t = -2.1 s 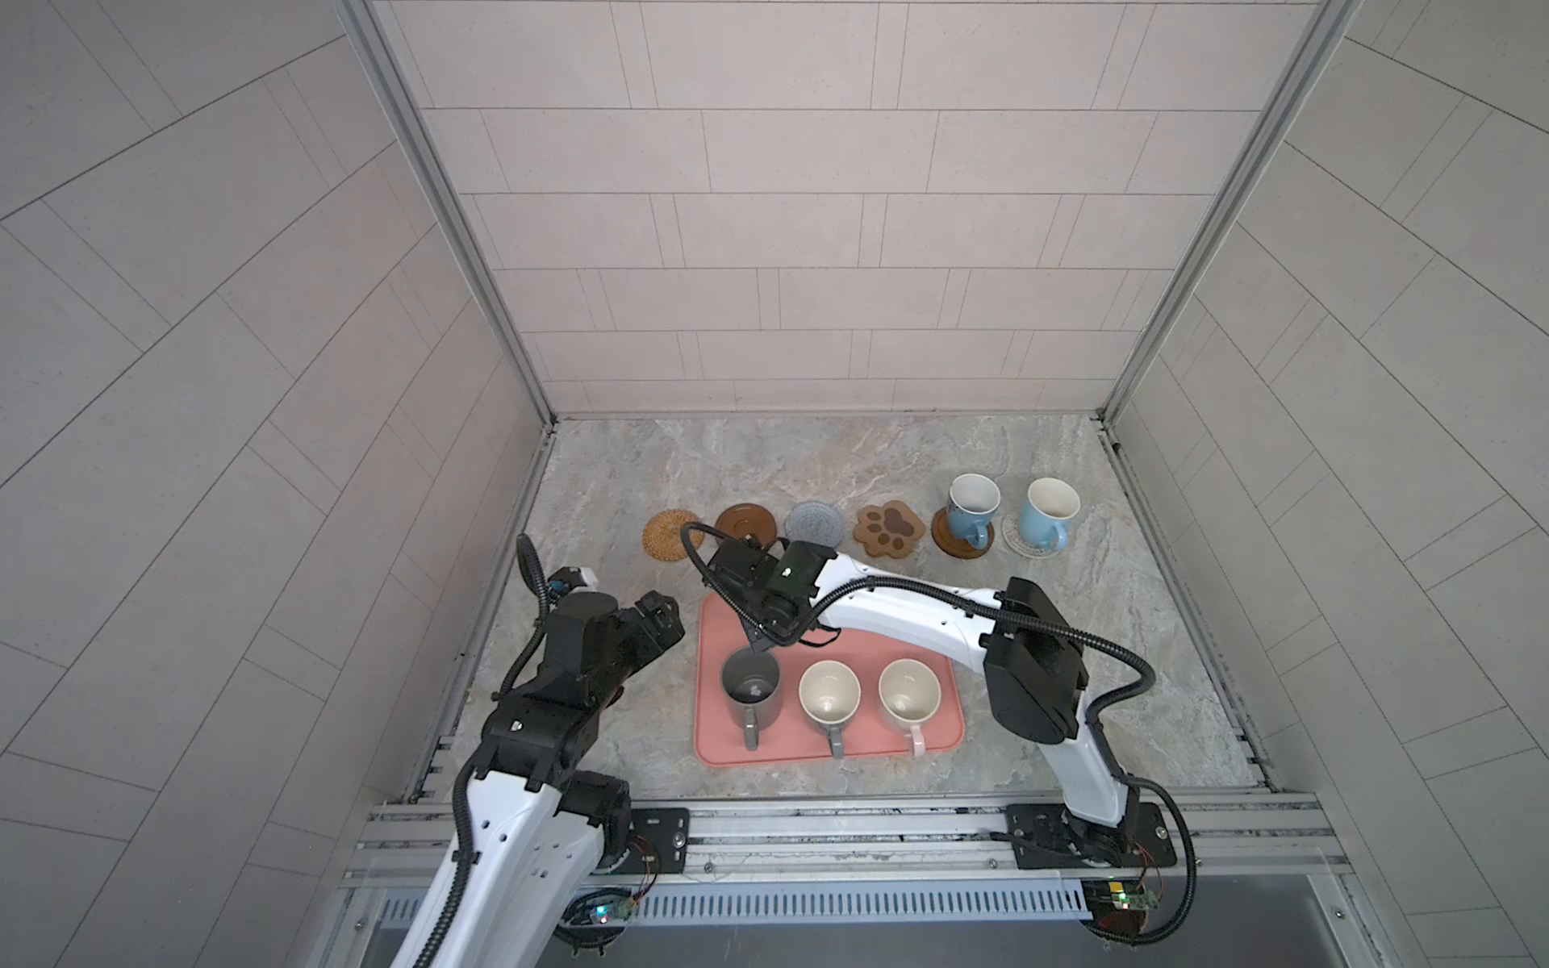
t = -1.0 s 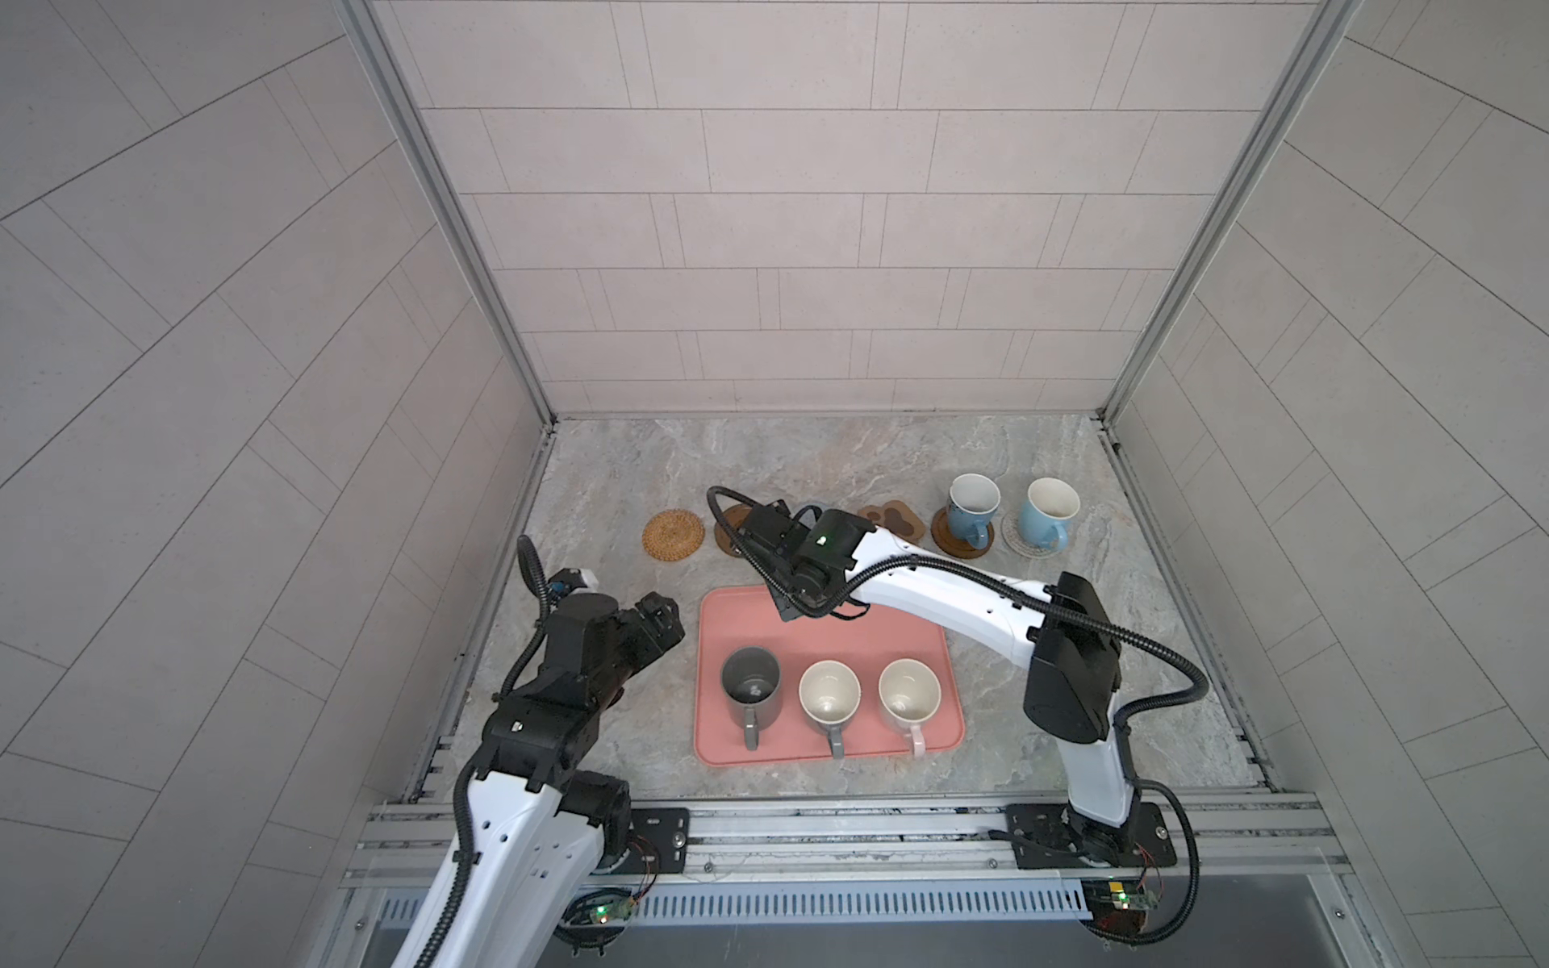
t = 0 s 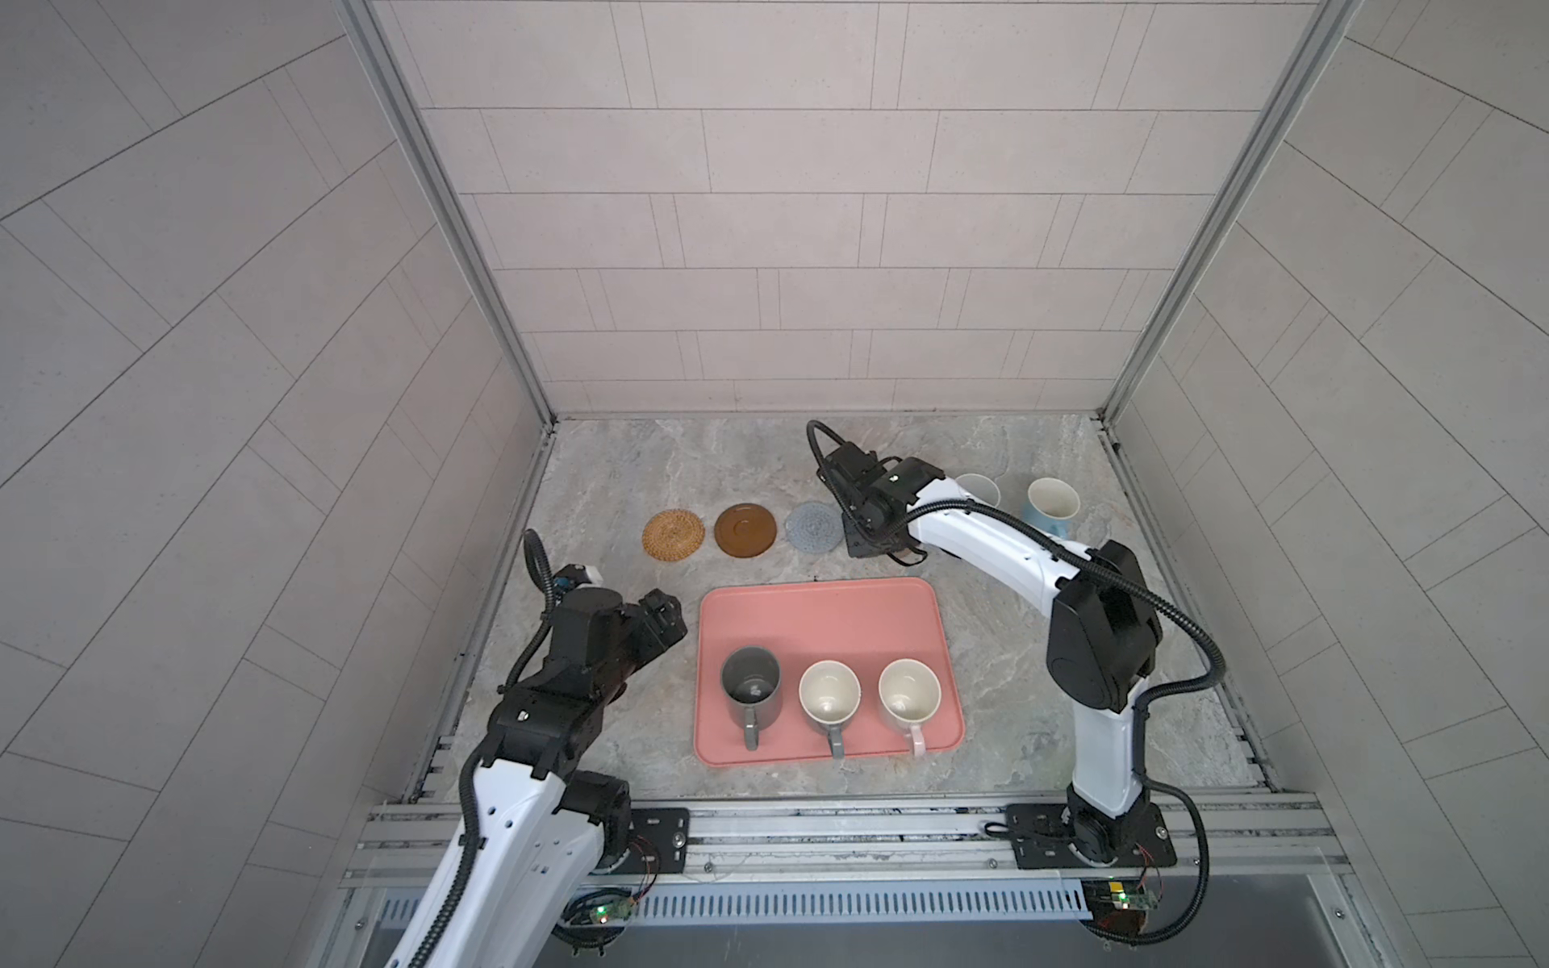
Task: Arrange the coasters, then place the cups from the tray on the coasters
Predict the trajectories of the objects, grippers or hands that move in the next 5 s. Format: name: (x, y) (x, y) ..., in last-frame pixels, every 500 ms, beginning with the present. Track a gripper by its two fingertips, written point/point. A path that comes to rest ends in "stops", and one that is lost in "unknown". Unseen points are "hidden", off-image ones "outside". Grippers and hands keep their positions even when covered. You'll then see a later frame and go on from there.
right gripper: (862, 540)/(874, 532) (872, 532)/(884, 525) (882, 525)/(894, 517) (883, 523)/(895, 515) (882, 524)/(894, 517) (881, 527)/(893, 519) (880, 530)/(900, 519) (896, 525)/(924, 508) (908, 532)/(936, 511) (908, 551)/(935, 528) (912, 567)/(936, 540)

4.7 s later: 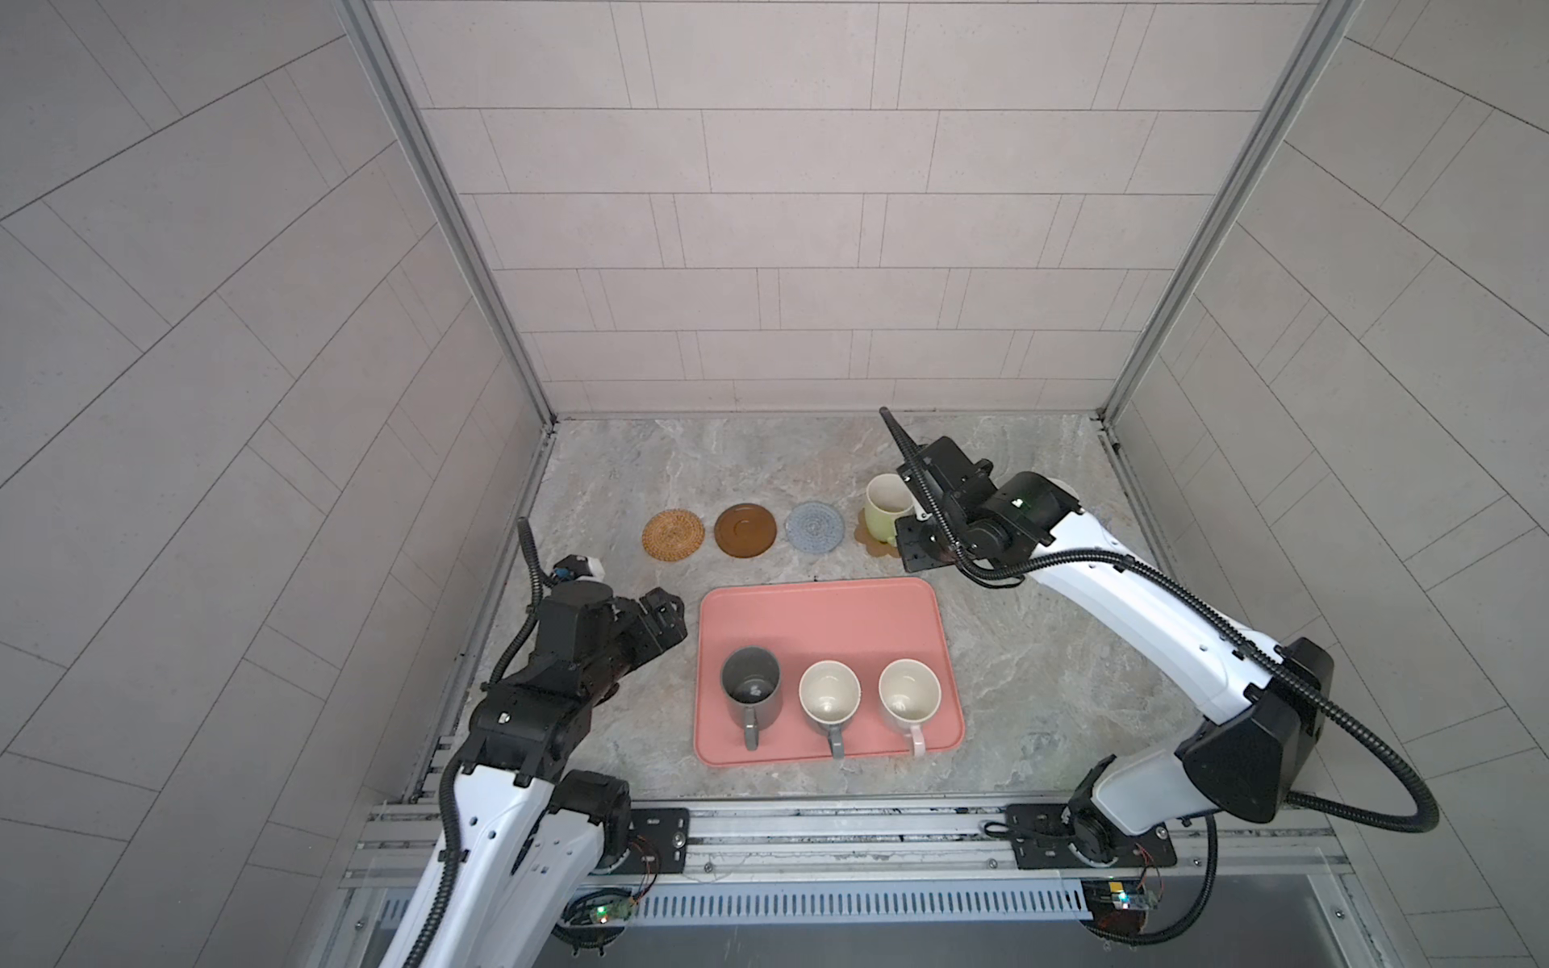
left gripper: (658, 605)/(682, 629) (674, 619)/(691, 650) (724, 648)/(727, 687) (763, 687)/(753, 726) (763, 696)/(753, 733) (757, 701)/(753, 731) (755, 707)/(753, 722) (755, 698)/(753, 713) (757, 670)/(758, 685) (769, 629)/(776, 642) (785, 600)/(795, 612)
right gripper: (908, 559)/(934, 535) (915, 573)/(938, 543) (932, 591)/(950, 558) (961, 596)/(975, 562) (974, 602)/(989, 568) (991, 608)/(1005, 575) (995, 613)/(1009, 579) stops

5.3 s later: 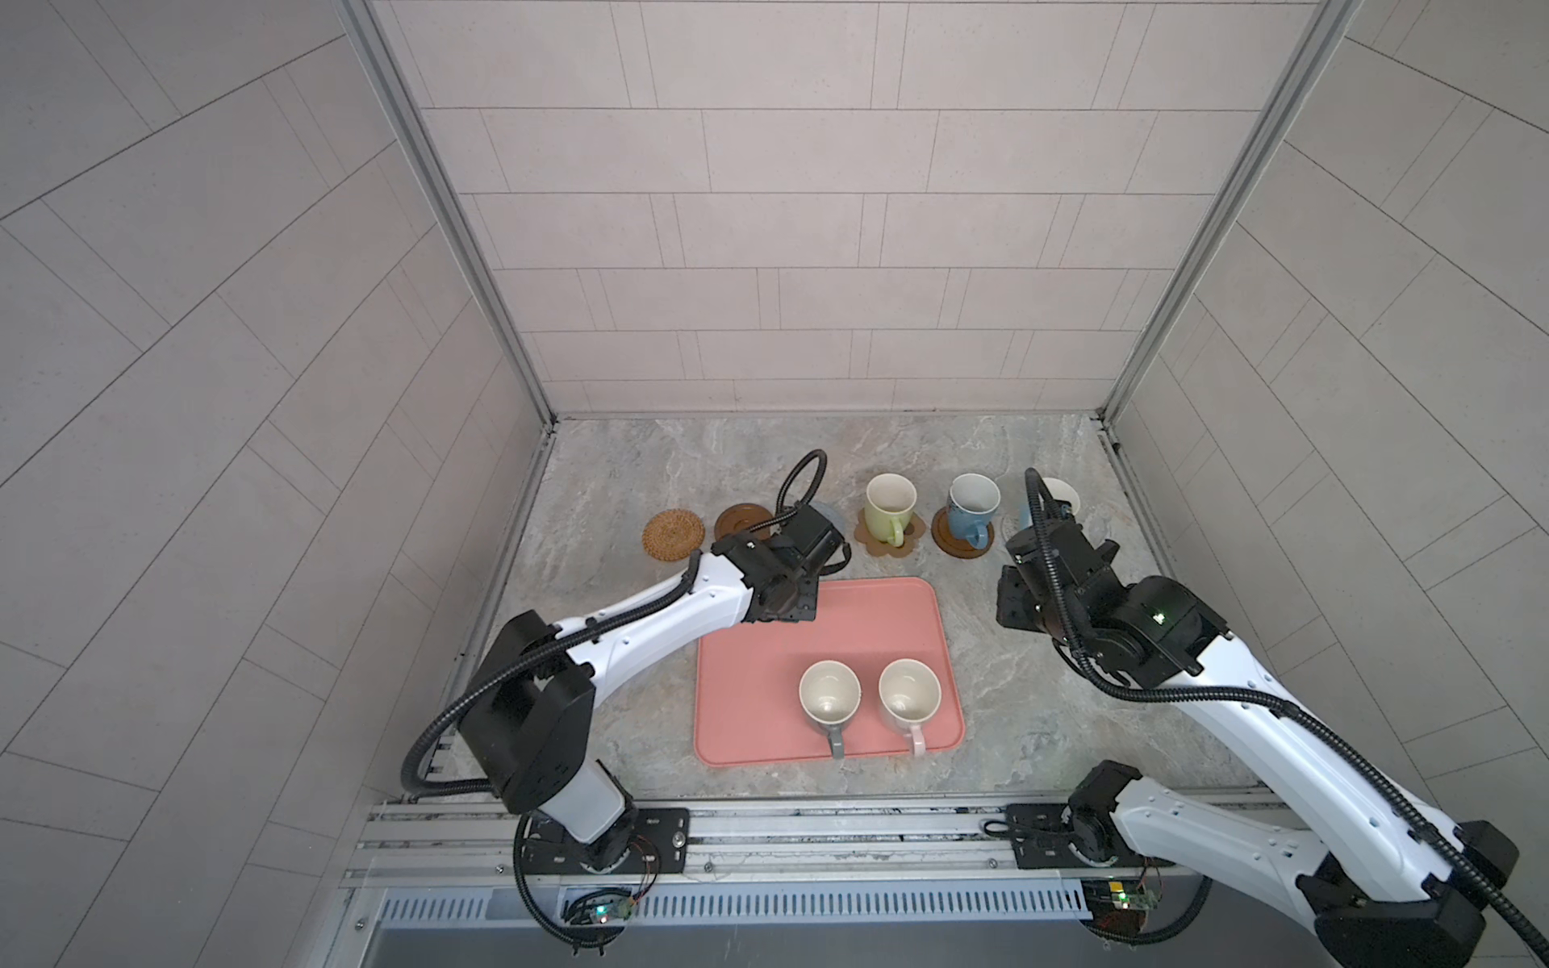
left gripper: (794, 586)/(804, 598) (801, 549)/(811, 559) (807, 535)/(818, 543) (811, 525)/(823, 532) stops

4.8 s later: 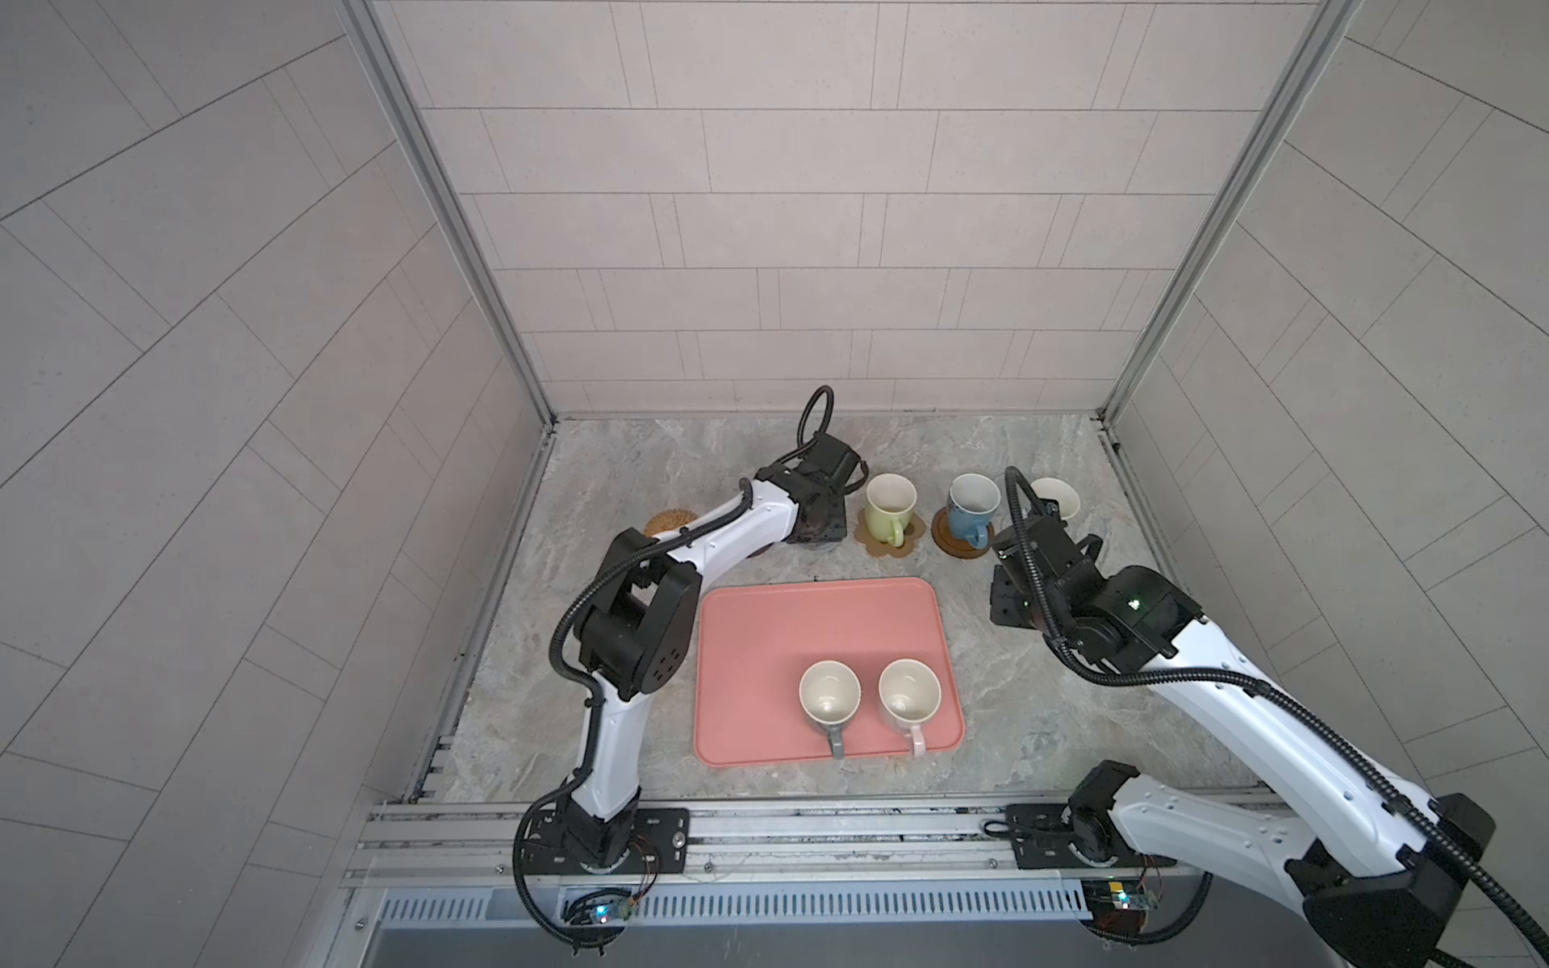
left gripper: (816, 518)/(828, 525) (816, 515)/(828, 523) (814, 511)/(826, 519) (807, 508)/(822, 517) (806, 512)/(821, 522) (806, 513)/(821, 523) (807, 514)/(821, 523) (808, 515)/(823, 525) (804, 512)/(827, 528) (791, 514)/(820, 535) (767, 521)/(794, 547)

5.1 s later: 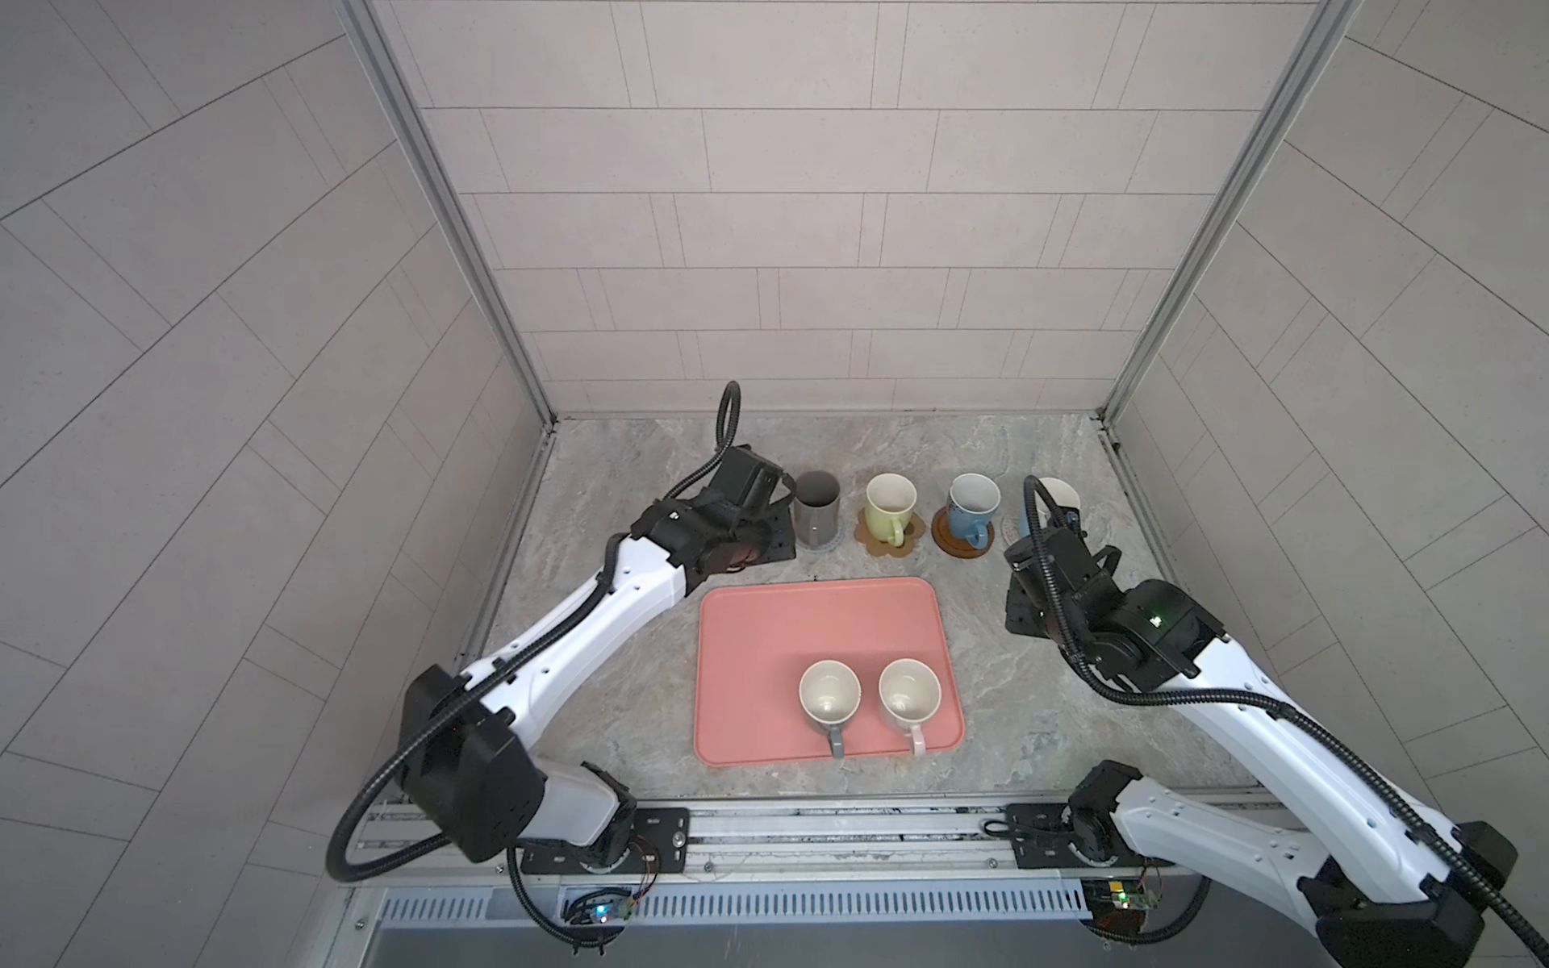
left gripper: (762, 523)/(789, 549) (800, 620)/(803, 656) (827, 691)/(814, 728) (840, 708)/(824, 743) (840, 711)/(825, 741) (835, 716)/(824, 736) (833, 719)/(825, 733) (822, 704)/(816, 719) (786, 661)/(787, 674) (743, 590)/(754, 601) (734, 540)/(746, 549)

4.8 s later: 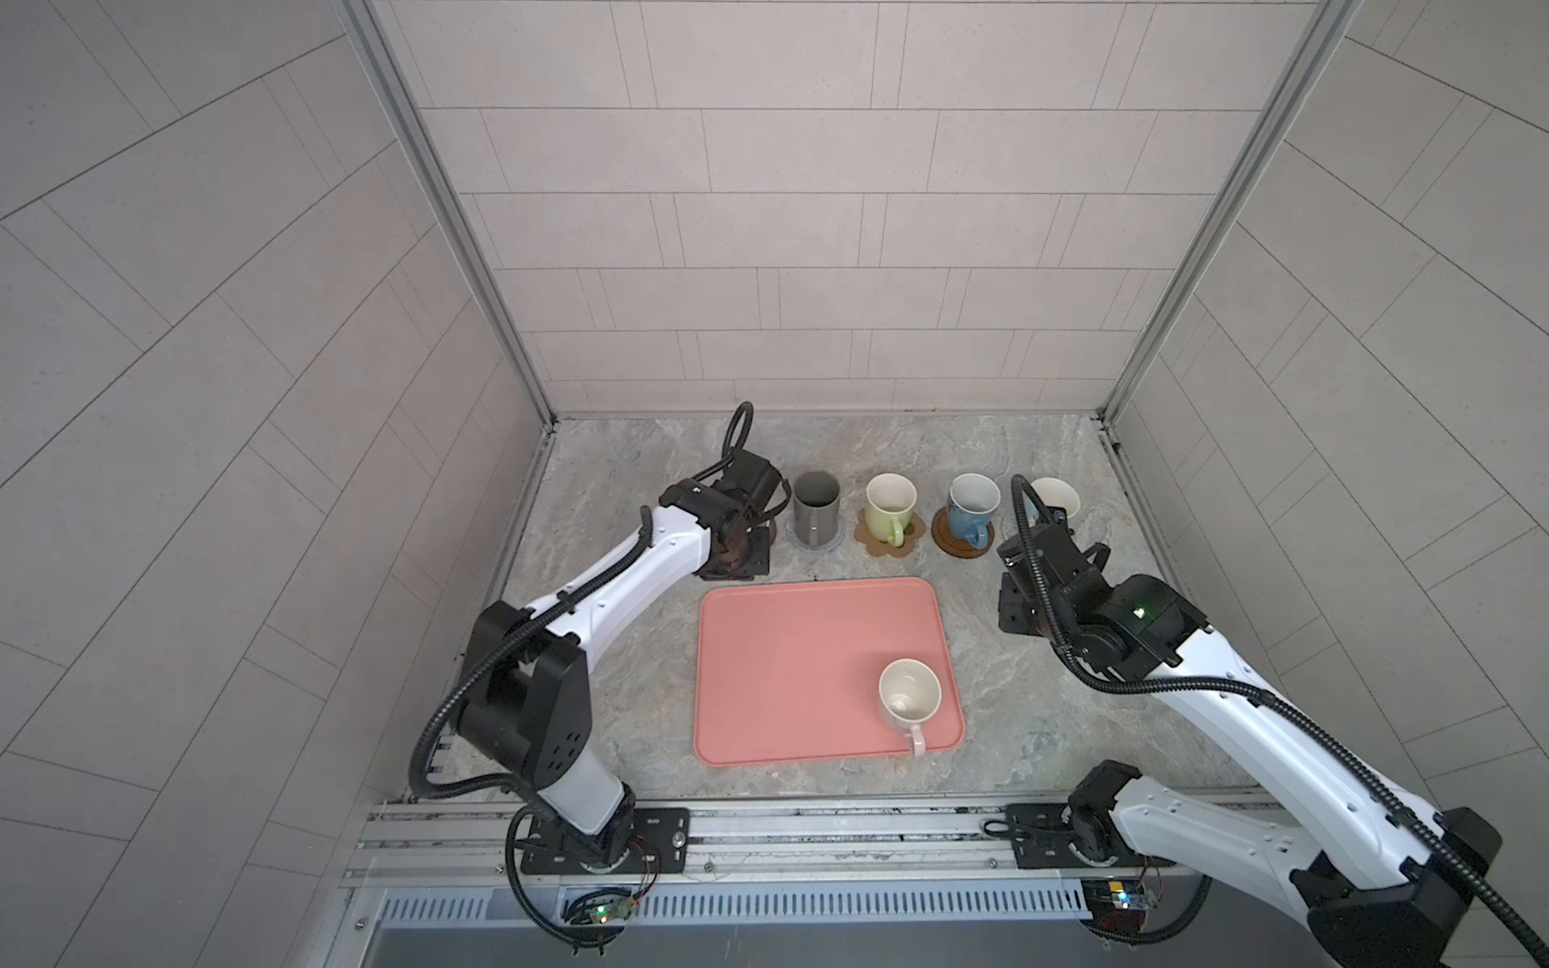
left gripper: (736, 549)/(748, 559) (732, 527)/(744, 535) (735, 521)/(747, 528) (737, 519)/(749, 527) (738, 518)/(750, 526) (738, 518)/(750, 525) (738, 518)/(750, 525) (731, 513)/(758, 528) (723, 510)/(753, 529) (716, 516)/(748, 537) (731, 542)/(758, 569)

